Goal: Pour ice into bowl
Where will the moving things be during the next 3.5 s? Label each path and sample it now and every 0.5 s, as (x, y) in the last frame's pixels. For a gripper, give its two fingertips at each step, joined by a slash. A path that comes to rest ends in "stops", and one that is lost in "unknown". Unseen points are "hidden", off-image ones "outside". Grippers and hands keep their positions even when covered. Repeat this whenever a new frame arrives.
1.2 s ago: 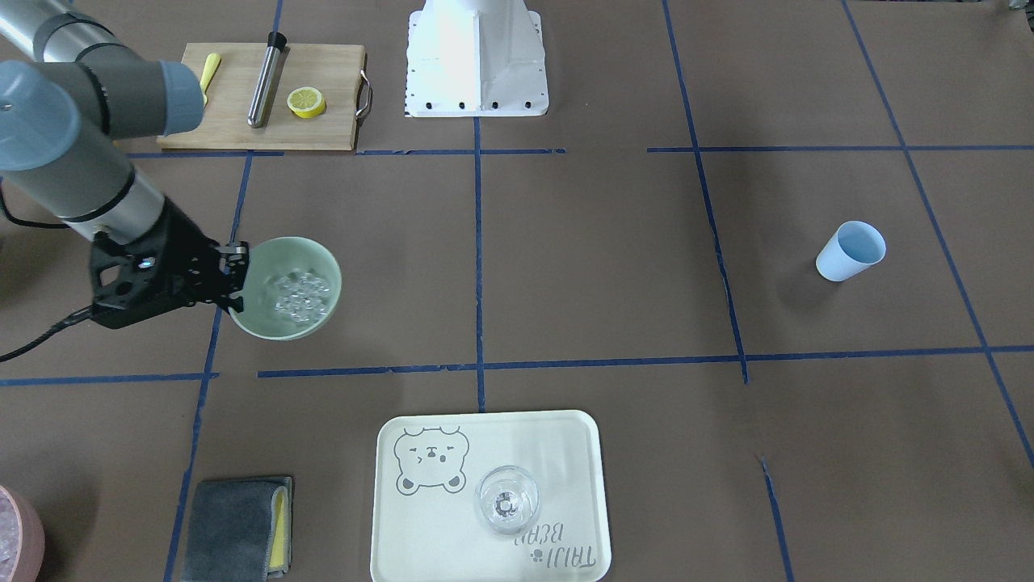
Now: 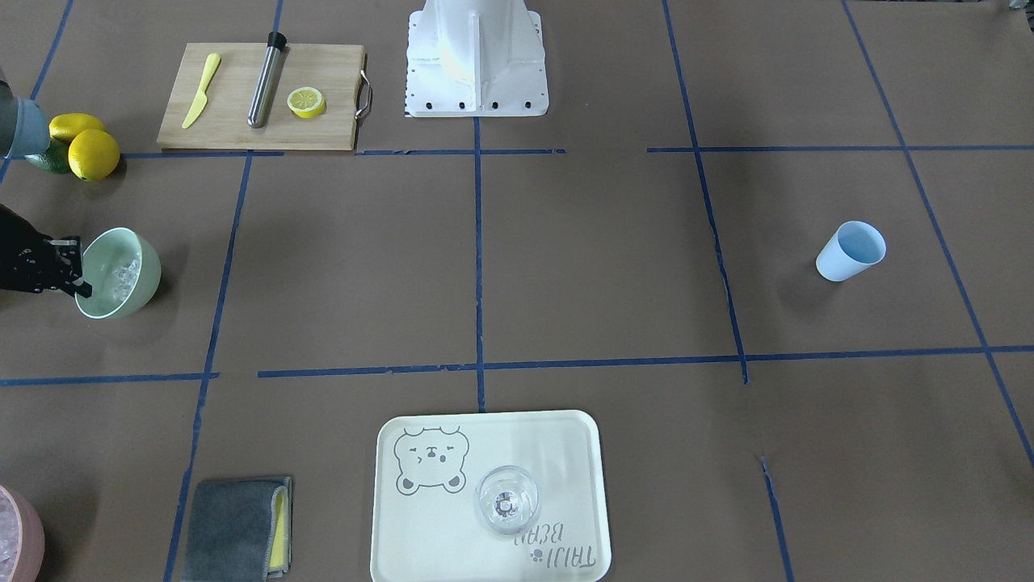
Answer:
robot's right gripper: (92, 294)/(89, 295) (101, 288)/(59, 306) (34, 299)/outside outside outside outside outside outside

